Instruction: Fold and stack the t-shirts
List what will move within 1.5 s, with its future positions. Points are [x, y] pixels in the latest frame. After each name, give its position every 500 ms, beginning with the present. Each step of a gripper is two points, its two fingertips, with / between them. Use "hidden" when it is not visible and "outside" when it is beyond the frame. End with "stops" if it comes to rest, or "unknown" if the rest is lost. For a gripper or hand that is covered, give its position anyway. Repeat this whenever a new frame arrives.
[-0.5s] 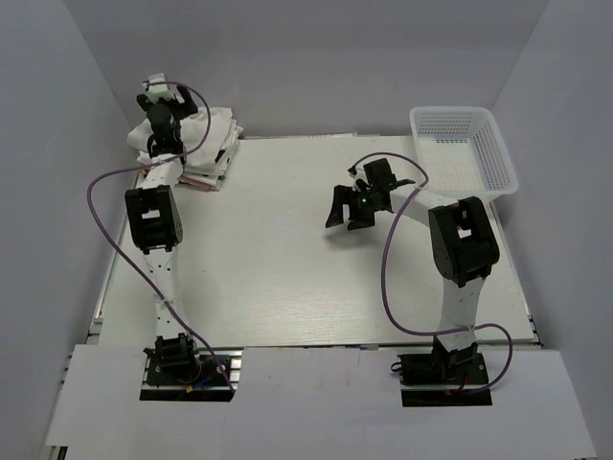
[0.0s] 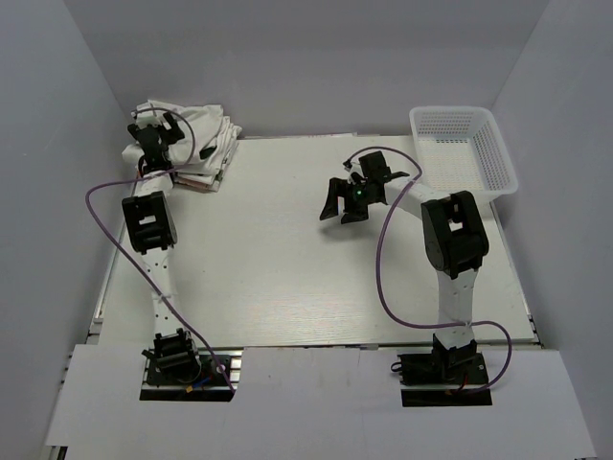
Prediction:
robot's left gripper: [150, 130]/[173, 123] [142, 144]/[164, 130] [130, 131]/[153, 114] [183, 180]/[207, 168]
robot's right gripper: [321, 218]/[341, 222] [323, 226]/[345, 228] [327, 231]/[349, 231] [334, 236]/[355, 235]

